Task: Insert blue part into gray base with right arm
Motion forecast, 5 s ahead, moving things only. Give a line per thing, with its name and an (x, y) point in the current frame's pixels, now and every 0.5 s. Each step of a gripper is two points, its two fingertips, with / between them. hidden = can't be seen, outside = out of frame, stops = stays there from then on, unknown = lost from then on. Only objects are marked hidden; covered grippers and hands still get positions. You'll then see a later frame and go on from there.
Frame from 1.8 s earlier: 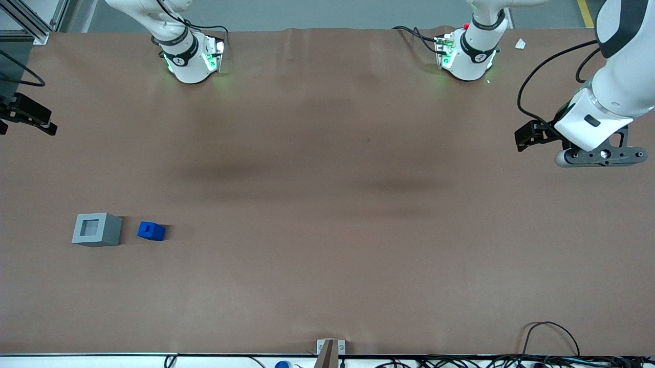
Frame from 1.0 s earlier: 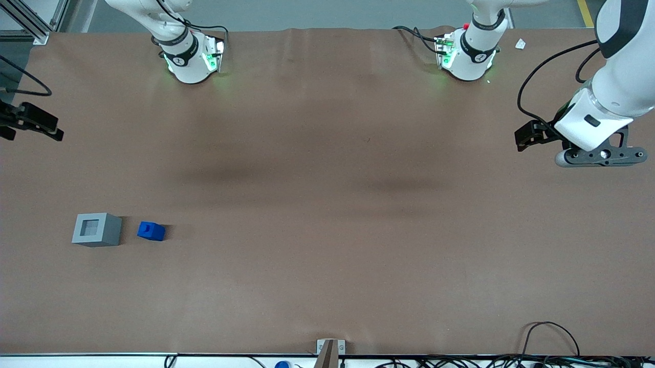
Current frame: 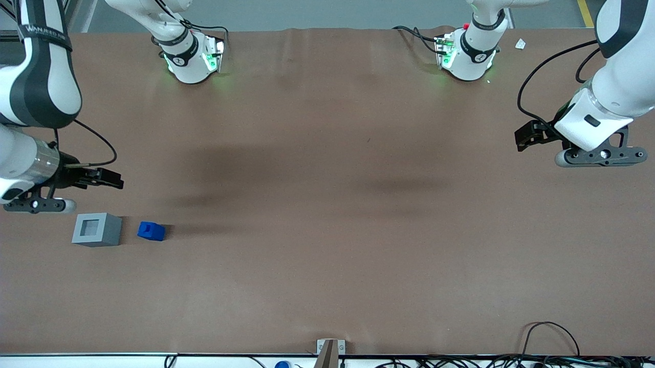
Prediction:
blue part: (152, 231) (152, 231) (152, 231) (152, 232) (152, 232) (151, 232) (148, 230) (138, 223) (110, 206) (92, 201) (83, 207)
left gripper: (123, 187)/(124, 182) (136, 206)/(136, 201) (150, 226)/(151, 220) (161, 230)/(161, 224) (160, 231)/(160, 225) (158, 232)/(158, 226) (153, 230)/(153, 224) (142, 225)/(142, 218) (113, 208)/(113, 202) (95, 203)/(95, 197) (87, 209)/(87, 203)

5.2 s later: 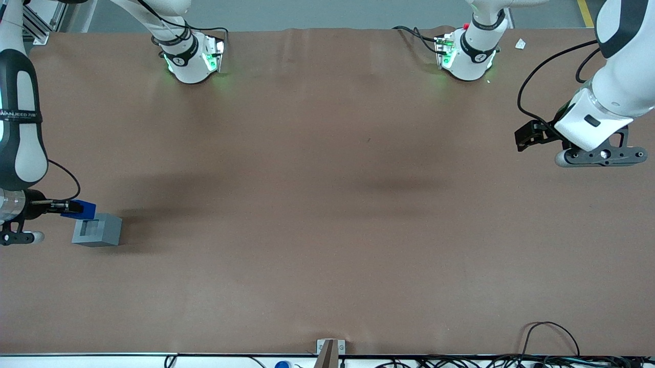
blue part: (79, 210) (78, 216) (77, 220) (76, 221) (80, 223) (82, 225) stops
left gripper: (83, 212)/(83, 205) (82, 218)/(82, 212) (81, 222)/(81, 216) (79, 223)/(79, 217) (83, 225)/(83, 219) (85, 226)/(85, 220) (87, 227)/(87, 221) (88, 229)/(88, 223) (90, 229)/(90, 223) (83, 230)/(83, 224) (59, 206)/(59, 199)

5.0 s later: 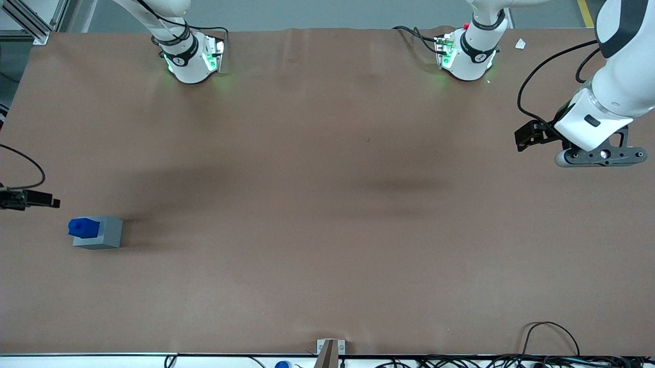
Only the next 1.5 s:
left gripper: (59, 206)/(59, 200) (62, 182)/(62, 175) (64, 158)/(65, 150) (67, 138)/(68, 130)

